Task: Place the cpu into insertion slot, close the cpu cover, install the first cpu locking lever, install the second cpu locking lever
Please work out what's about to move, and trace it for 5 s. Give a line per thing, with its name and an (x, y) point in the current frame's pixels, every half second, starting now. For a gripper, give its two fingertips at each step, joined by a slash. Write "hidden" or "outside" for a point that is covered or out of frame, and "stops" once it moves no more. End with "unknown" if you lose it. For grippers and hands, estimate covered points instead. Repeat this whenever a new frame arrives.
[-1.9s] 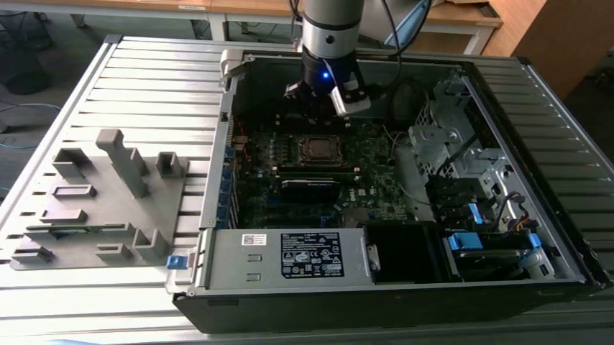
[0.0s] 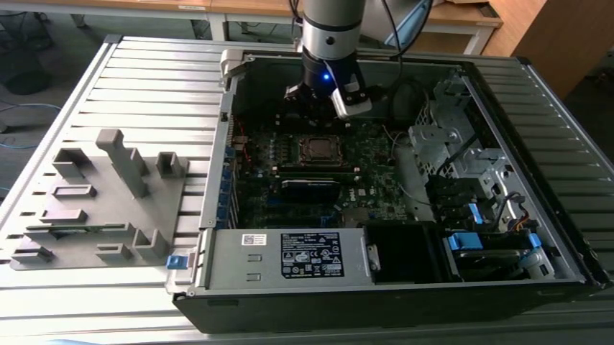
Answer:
gripper: (323, 133)/(323, 133) (323, 134)/(323, 134) (323, 136)/(323, 136) (324, 139)/(323, 139) (324, 141)/(324, 141) (324, 142)/(324, 142) (324, 142)/(324, 141) (324, 140)/(324, 140) (325, 141)/(324, 141) stops

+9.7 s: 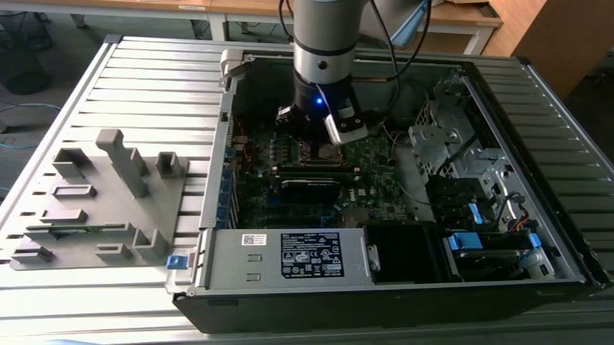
gripper: (319, 153)/(318, 153) (318, 153)/(318, 153) (317, 153)/(317, 153) (317, 154)/(317, 154) (317, 154)/(317, 154) (316, 155)/(316, 155) (316, 156)/(315, 156) (315, 156)/(315, 156) (313, 156)/(313, 156) (310, 157)/(309, 157) (306, 159)/(306, 159)

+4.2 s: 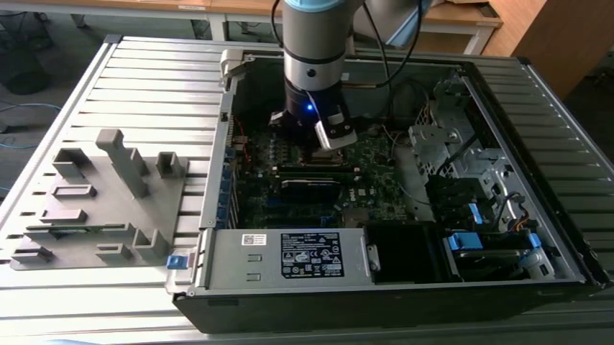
gripper: (312, 157)/(312, 157) (308, 158)/(308, 158) (305, 159)/(305, 159) stops

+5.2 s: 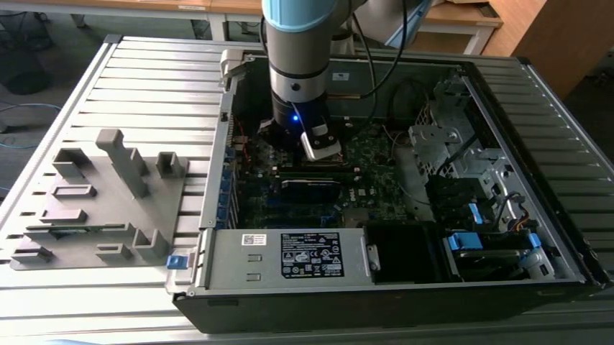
gripper: (302, 161)/(302, 161) (302, 161)/(302, 161) (302, 159)/(302, 159) (302, 158)/(302, 158) (301, 159)/(301, 159) (299, 160)/(299, 160) (298, 160)/(298, 160) (298, 158)/(298, 158) (298, 154)/(298, 154) (298, 150)/(298, 150) (299, 146)/(298, 146)

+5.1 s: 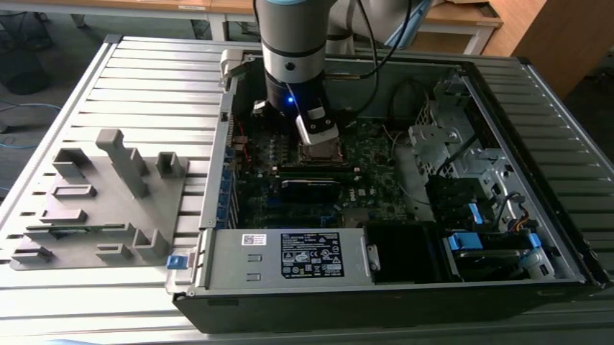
gripper: (299, 145)/(298, 145) (299, 145)/(299, 145) (304, 145)/(303, 145) (313, 144)/(312, 144) (321, 143)/(320, 143) (326, 139)/(326, 139) stops

